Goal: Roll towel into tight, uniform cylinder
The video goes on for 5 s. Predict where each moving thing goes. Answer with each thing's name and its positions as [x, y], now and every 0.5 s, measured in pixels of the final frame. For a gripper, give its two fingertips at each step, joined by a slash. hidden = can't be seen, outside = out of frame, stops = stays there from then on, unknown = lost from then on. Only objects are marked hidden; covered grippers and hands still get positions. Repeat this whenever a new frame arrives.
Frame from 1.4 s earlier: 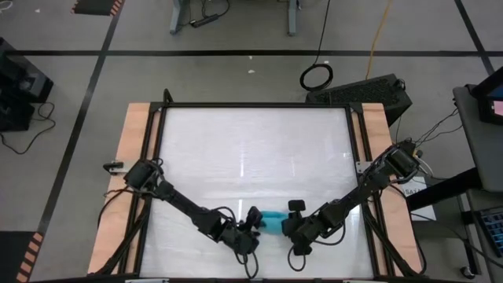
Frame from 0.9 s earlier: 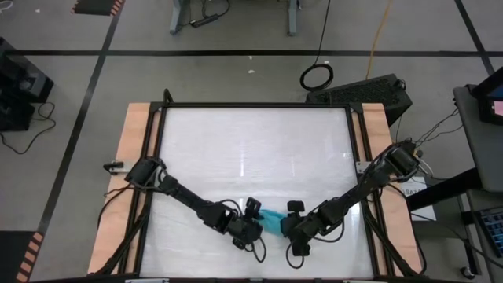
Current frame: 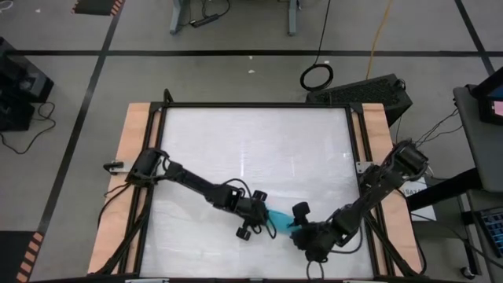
teal rolled towel: [283, 224] [279, 220] [275, 215] [270, 208] [263, 194] [257, 182] stops
robot's left gripper: [261, 222]/[261, 223] [259, 222]/[257, 225] [258, 216]/[253, 227] [240, 219]/[235, 230] [227, 228]/[221, 240] [218, 224]/[213, 236] [218, 210]/[215, 221] [209, 187]/[210, 200] [213, 186]/[213, 199] [218, 182]/[217, 194] [220, 173]/[219, 185]
robot's right gripper: [290, 236]/[288, 226] [288, 228]/[287, 220] [288, 227]/[288, 219] [281, 213]/[280, 206] [271, 194]/[270, 187] [265, 188]/[263, 179] [269, 189]/[267, 177] [295, 189]/[294, 177] [313, 192]/[313, 179] [309, 198]/[308, 185] [311, 183]/[311, 174]

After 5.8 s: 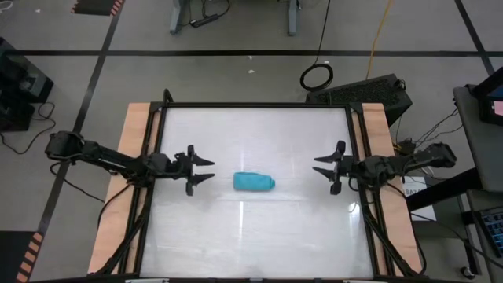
robot's left gripper: [215, 165]/[215, 175] [214, 163]/[215, 173] [206, 153]/[208, 164] stops
robot's right gripper: [313, 167]/[314, 160] [311, 157]/[314, 150] stops

